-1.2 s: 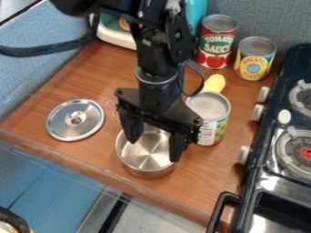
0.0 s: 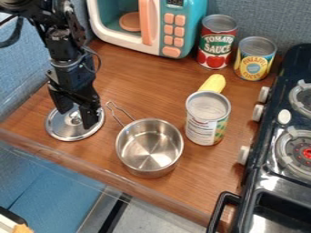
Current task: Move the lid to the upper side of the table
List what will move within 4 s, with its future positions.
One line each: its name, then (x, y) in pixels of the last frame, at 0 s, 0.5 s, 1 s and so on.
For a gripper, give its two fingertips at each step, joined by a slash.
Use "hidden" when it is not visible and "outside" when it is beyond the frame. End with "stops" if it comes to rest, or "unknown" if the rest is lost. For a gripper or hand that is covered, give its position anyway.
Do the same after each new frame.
round silver lid: (75, 120) (75, 120) (75, 120) (70, 115) (62, 91) (94, 67) (144, 65) (162, 77) (168, 89)
black robot gripper: (63, 113)/(87, 129) (57, 110)/(79, 124) (68, 122)/(79, 127) (64, 118)/(75, 122) (57, 94)/(66, 97) (89, 69)/(97, 71) (139, 68)/(147, 70) (157, 80)/(165, 82) (163, 91)/(172, 93)

